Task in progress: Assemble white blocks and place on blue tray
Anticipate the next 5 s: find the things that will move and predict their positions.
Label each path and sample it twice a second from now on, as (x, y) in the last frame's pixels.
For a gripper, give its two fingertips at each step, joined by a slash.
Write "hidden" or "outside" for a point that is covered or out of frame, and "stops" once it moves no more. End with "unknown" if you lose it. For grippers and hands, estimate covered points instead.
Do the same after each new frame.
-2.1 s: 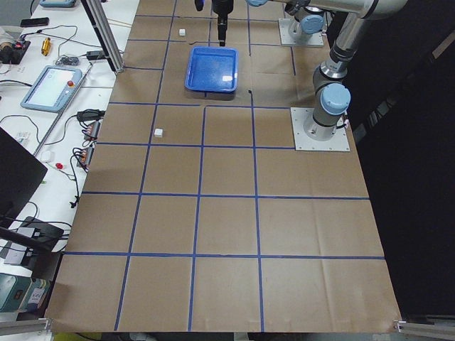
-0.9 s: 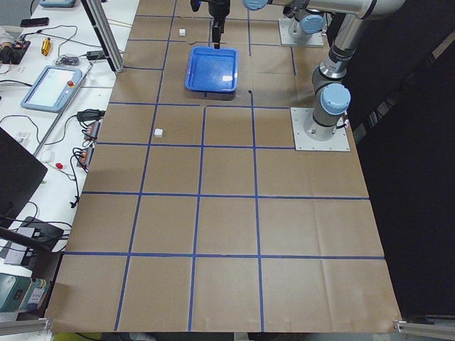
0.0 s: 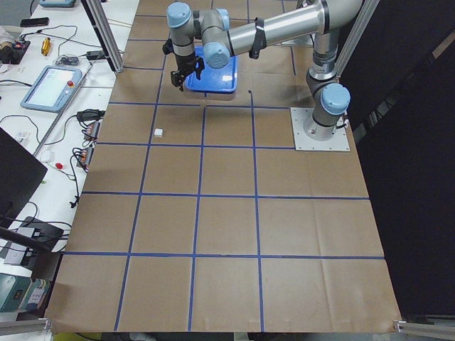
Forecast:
small white block: (159, 133) (159, 133) (159, 133) (159, 133) (159, 132) (159, 131) (162, 121) (178, 92) (195, 71) (209, 70) (216, 69)
robot's left gripper: (184, 90)/(199, 79) (166, 111)/(185, 108) (157, 123)/(176, 125) (153, 128)/(171, 131) (154, 132)/(170, 134) (157, 133)/(165, 134) (161, 121)/(168, 122) (174, 91)/(181, 92) (195, 69)/(201, 69) (209, 70)/(215, 70) (216, 72)/(222, 71)
robot's right gripper: outside outside outside outside (190, 7)/(175, 7) (190, 18)/(175, 17) (191, 29)/(178, 27) (192, 32)/(178, 30) (193, 33)/(179, 31) (191, 34)/(181, 33) (189, 34)/(182, 34)

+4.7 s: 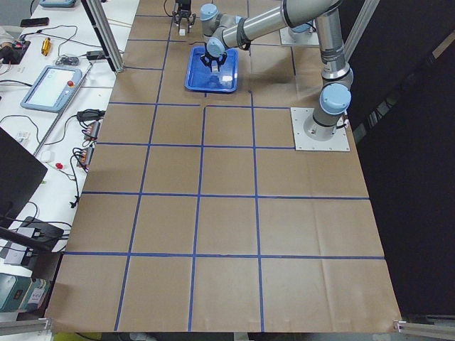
small white block: (182, 32) (182, 31) (181, 28) (180, 22) (188, 20) (198, 28) (206, 40) (213, 54) (216, 59) (217, 61) (218, 63)
robot's left gripper: (213, 72)/(219, 71) (216, 72)/(222, 71) (214, 71)/(224, 70) (211, 63)/(228, 61) (220, 48)/(238, 44) (220, 46)/(237, 39) (221, 46)/(232, 34) (222, 44)/(228, 31) (220, 45)/(223, 31) stops
robot's right gripper: (190, 34)/(181, 33) (188, 34)/(182, 34) (186, 32)/(181, 31) (184, 23)/(178, 22) (191, 20)/(185, 19) (203, 31)/(197, 31) (210, 48)/(204, 47) (218, 57)/(212, 57) (221, 61)/(215, 61) (223, 63)/(217, 63) (223, 64)/(218, 64)

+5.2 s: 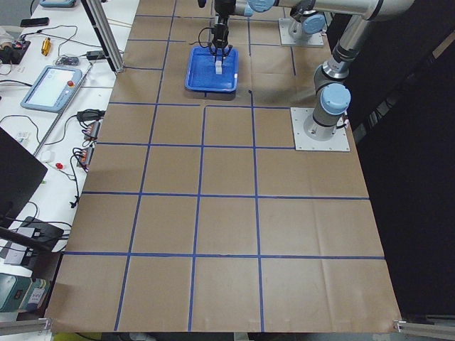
robot's right gripper: (223, 65)/(217, 64) (222, 67)/(217, 66) (223, 67)/(217, 66) (223, 68)/(217, 67) (224, 68)/(217, 67) (228, 66)/(213, 64) (227, 64)/(211, 62) (222, 60)/(207, 57) (217, 47)/(202, 43) (210, 29)/(198, 24) (209, 11)/(205, 4)

